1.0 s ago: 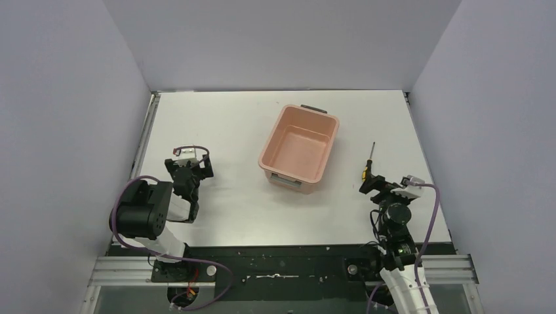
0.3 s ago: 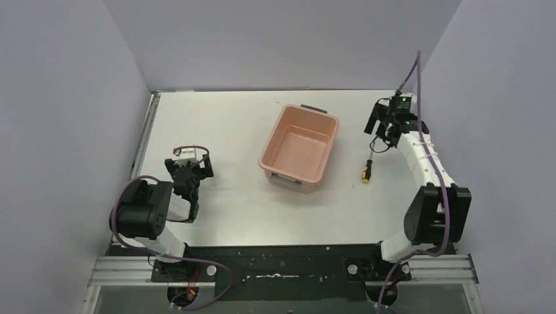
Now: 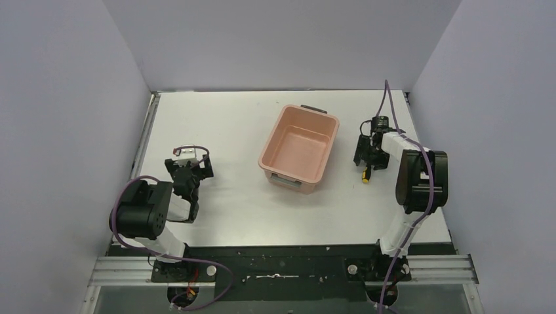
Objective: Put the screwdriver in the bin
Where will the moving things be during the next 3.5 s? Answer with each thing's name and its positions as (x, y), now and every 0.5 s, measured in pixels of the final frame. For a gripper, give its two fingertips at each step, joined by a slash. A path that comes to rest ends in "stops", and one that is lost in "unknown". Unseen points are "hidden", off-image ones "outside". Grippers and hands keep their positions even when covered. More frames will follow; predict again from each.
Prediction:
yellow and black screwdriver: (368, 164) (373, 154) (303, 127) (299, 163) hidden (295, 161) stops
right gripper: (357, 163)/(379, 168) (369, 153)/(375, 154) (300, 123)/(306, 123) (296, 163)/(303, 163) (289, 170)/(308, 168) (300, 135)/(321, 136) (342, 155)/(381, 159) (354, 165)/(397, 172)

